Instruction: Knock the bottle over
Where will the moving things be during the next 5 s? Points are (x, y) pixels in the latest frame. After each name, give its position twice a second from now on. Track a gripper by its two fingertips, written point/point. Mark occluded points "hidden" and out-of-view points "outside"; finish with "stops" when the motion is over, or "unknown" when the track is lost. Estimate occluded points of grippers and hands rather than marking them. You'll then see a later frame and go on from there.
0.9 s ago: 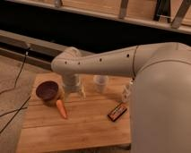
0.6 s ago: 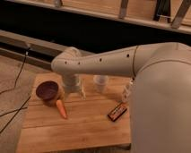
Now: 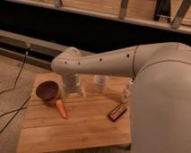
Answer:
robot's right gripper: (67, 101)/(85, 99) (67, 101)/(85, 99) (67, 101)/(85, 99) (67, 101)/(85, 99) (68, 100)/(86, 98) (86, 102)/(105, 103) (101, 101)/(119, 105) (108, 102)/(126, 107) (113, 102)/(130, 106) (117, 102)/(134, 102) (114, 98)/(129, 93)

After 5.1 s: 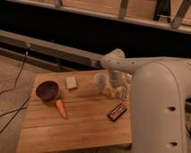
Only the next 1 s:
robot's right gripper: (111, 96)/(125, 90) (106, 90)/(119, 83) (107, 91)/(120, 83)

